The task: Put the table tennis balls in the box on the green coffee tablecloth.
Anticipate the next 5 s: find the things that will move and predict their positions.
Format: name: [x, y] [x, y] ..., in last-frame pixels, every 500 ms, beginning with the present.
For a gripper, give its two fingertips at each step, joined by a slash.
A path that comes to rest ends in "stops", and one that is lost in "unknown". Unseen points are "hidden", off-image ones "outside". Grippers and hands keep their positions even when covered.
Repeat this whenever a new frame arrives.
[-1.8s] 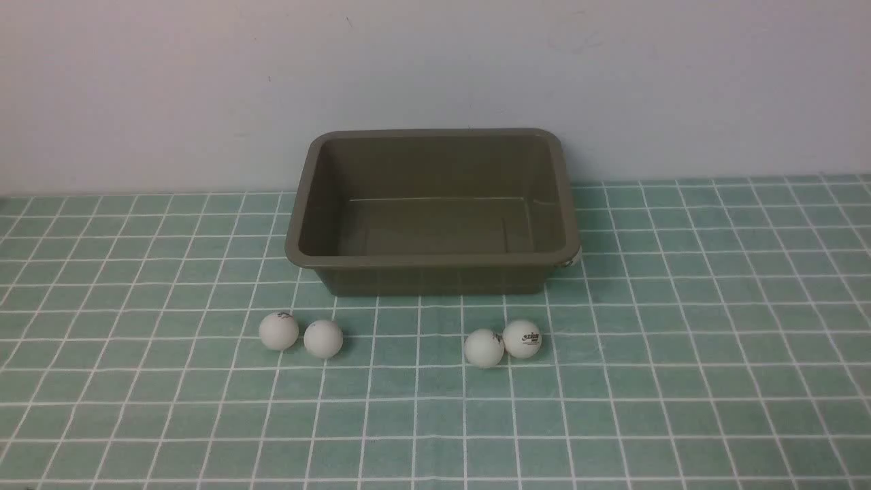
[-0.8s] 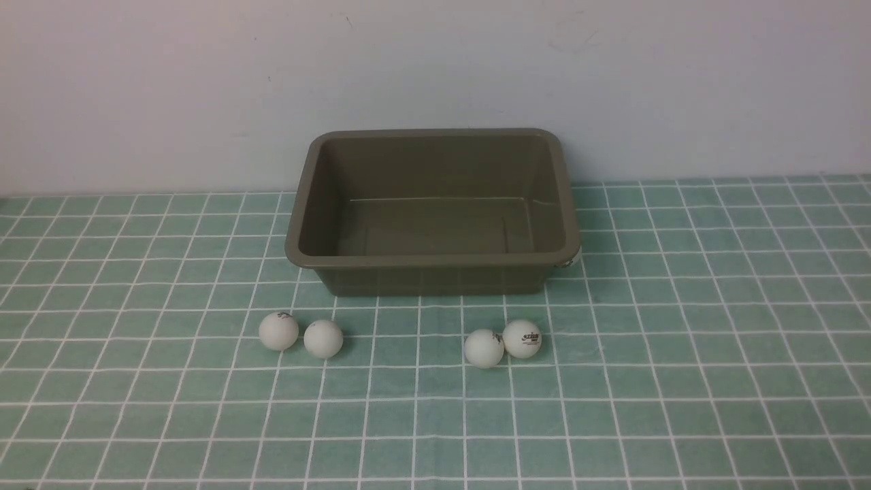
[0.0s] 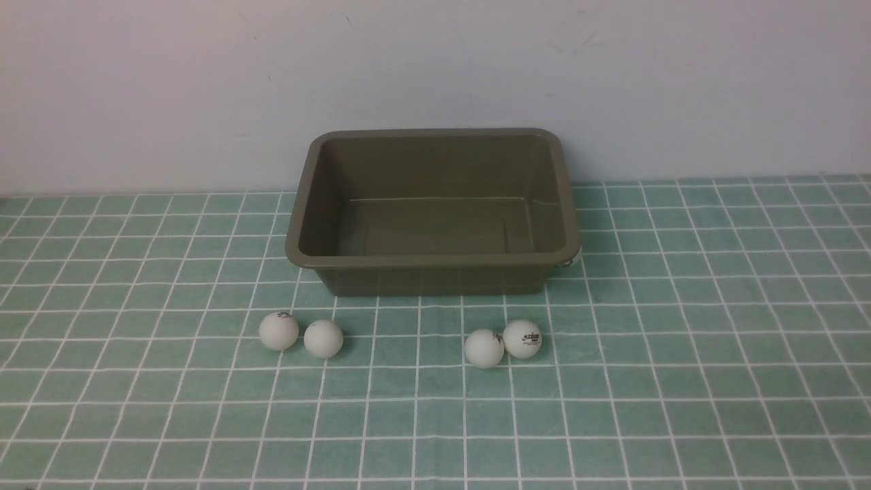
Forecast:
robot's left gripper: outside outside outside outside outside outside [9, 468]/[31, 462] [29, 457]/[42, 447] [21, 444]/[30, 434] [132, 469]/[171, 481] [75, 349]/[125, 359]

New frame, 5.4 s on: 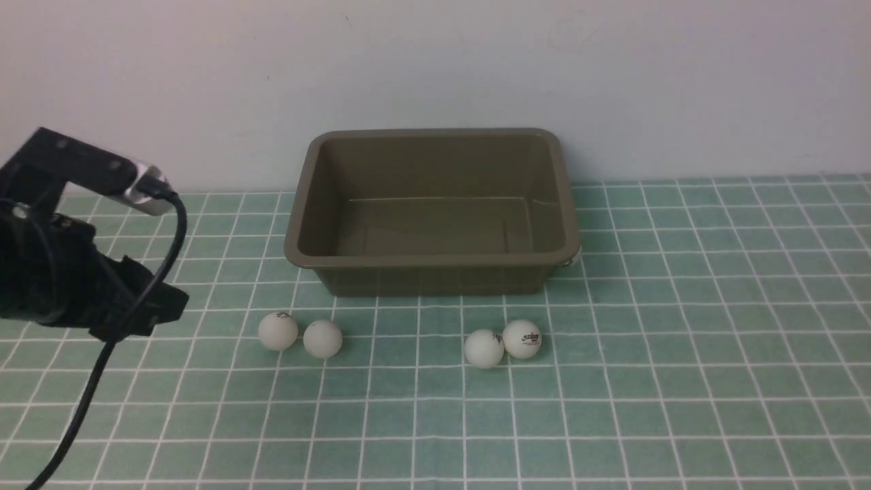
white table tennis ball: [279, 331] [279, 331] [279, 331] [279, 331] [277, 327] [264, 268] [294, 202] [346, 221] [403, 235] [465, 213] [516, 195]
robot's left gripper: [146, 293]/[179, 310] [199, 276]/[229, 300] [247, 262]/[264, 303] [260, 297]/[284, 330] [260, 310]/[282, 339] [254, 276]/[271, 299] [271, 189]/[291, 212] [313, 210]/[330, 228] [234, 170]/[265, 190] [210, 300]/[230, 307] [295, 300]/[319, 316]

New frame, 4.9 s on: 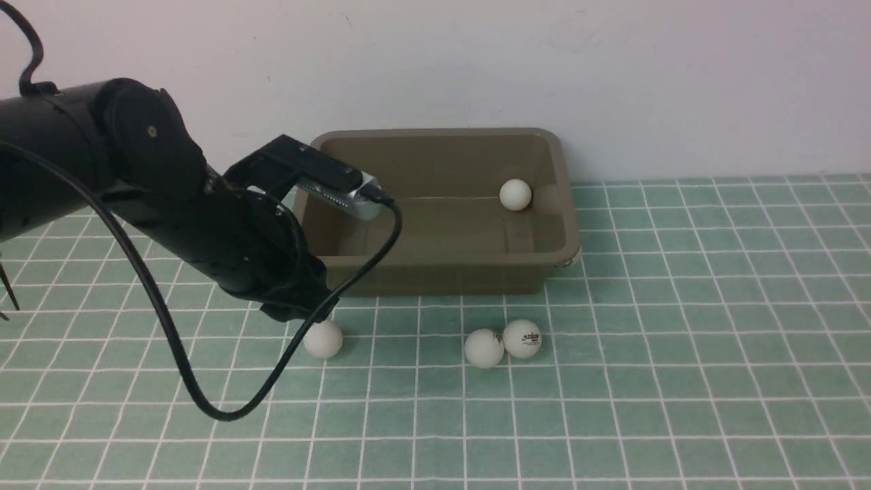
white table tennis ball: [323, 339] [323, 339] [323, 339] [323, 339] hidden hidden [373, 233] [386, 223] [409, 203] [429, 202] [447, 201]
robot's left gripper: [289, 322]/[311, 336] [303, 290]/[340, 310] [303, 316]/[340, 334] [312, 323]/[347, 341] [333, 322]/[361, 337] [369, 211]/[393, 235] [365, 189]/[397, 218] [326, 134]/[358, 158] [156, 169]/[193, 186] [168, 172]/[205, 187] [241, 178]/[274, 192]
robot's right gripper: outside outside outside outside outside outside outside outside outside [725, 353]/[748, 332] [673, 268]/[691, 248]

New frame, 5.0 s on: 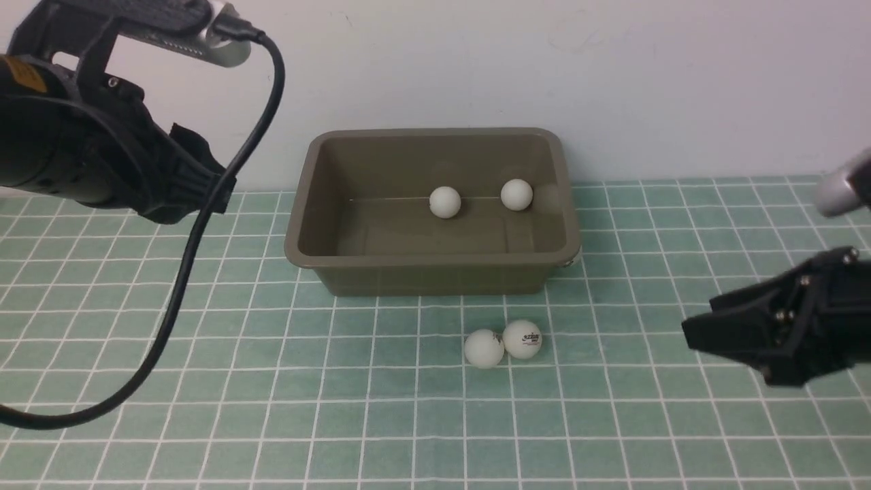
white table tennis ball: [445, 201] [477, 200] [477, 201] [460, 201] stops
white table tennis ball: [521, 339] [521, 339] [521, 339] [521, 339] [521, 339] [521, 339] [521, 339] [521, 339] hidden hidden [517, 283]
robot's left gripper: [233, 178]/[267, 192] [283, 169]/[313, 187] [284, 180]/[313, 199] [285, 190]/[314, 209] stops
robot's right gripper: [675, 269]/[694, 249] [592, 312]/[609, 290] [553, 316]/[578, 293] [532, 327]/[564, 309] [510, 335]/[544, 320] [511, 339]/[545, 326] [507, 334]/[542, 323] [499, 338]/[531, 329] [502, 348]/[532, 339] [505, 347]/[531, 340] [506, 309]/[531, 298]

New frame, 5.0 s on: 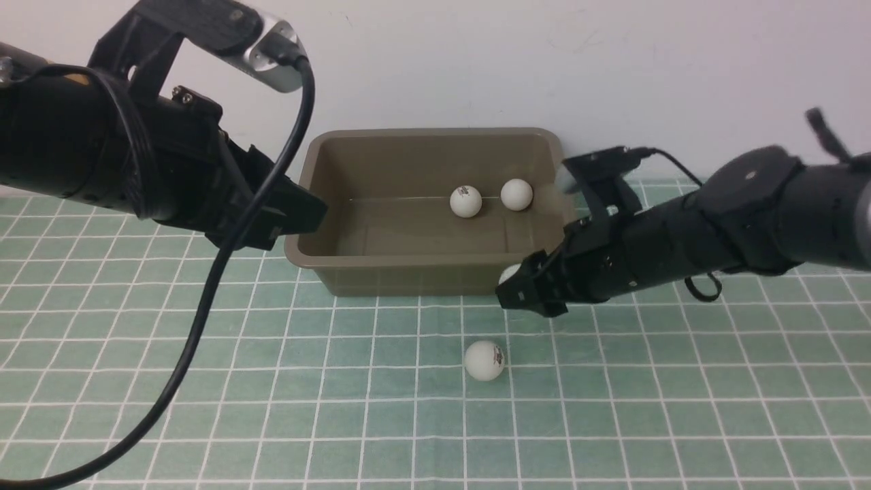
white table tennis ball: [517, 283] [506, 171] [506, 218] [467, 248] [435, 265] [414, 266] [391, 267] [376, 268] [388, 268] stops
white table tennis ball: [485, 361] [485, 355] [485, 355] [485, 355] [485, 355] [485, 355] hidden hidden hidden [468, 278] [461, 218]
robot's left gripper: [285, 196]/[313, 215] [286, 199]/[314, 218] [286, 208]/[314, 228] [286, 208]/[314, 228] [286, 205]/[314, 224] [209, 196]/[238, 222] [196, 181]/[227, 208] stops
robot's right gripper: [505, 306]/[531, 295] [491, 186]/[517, 178] [489, 205]/[513, 196] [500, 147]/[534, 130] [540, 205]/[574, 181] [475, 362]/[508, 332] [475, 368]/[509, 340] [471, 369]/[505, 344] [463, 378]/[495, 356] [459, 333]/[483, 310] [458, 197]/[483, 185]

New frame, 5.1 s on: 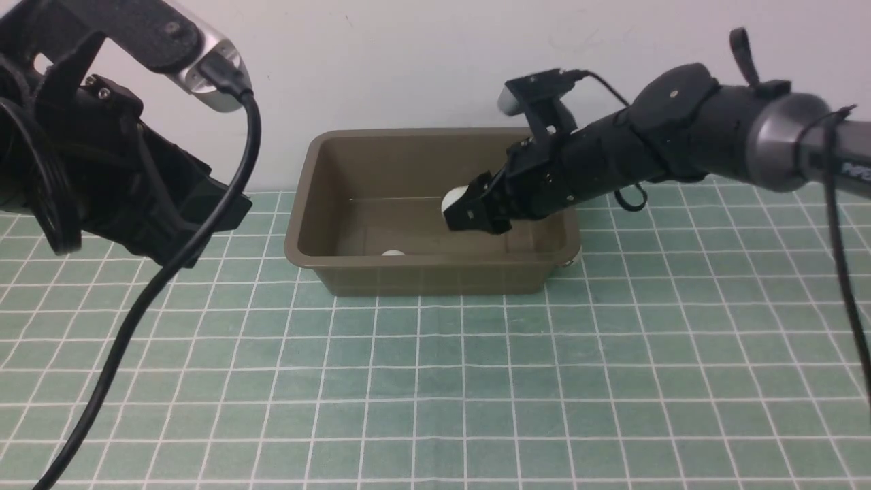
white table tennis ball: [460, 206] [455, 234] [430, 208] [414, 197] [406, 198] [397, 199] [406, 201] stops
white table tennis ball: [563, 252] [563, 252] [563, 252] [563, 252] [563, 252] [563, 252] hidden hidden hidden [566, 198] [502, 207]
robot's right gripper: [451, 213]/[474, 202] [497, 162]/[530, 144] [658, 169]/[677, 142] [617, 211]/[632, 187] [593, 246]/[604, 219] [559, 251]/[571, 221] [555, 262]/[568, 234] [554, 251]/[563, 233] [575, 235]/[586, 220] [576, 196]/[585, 181] [494, 207]/[506, 188]

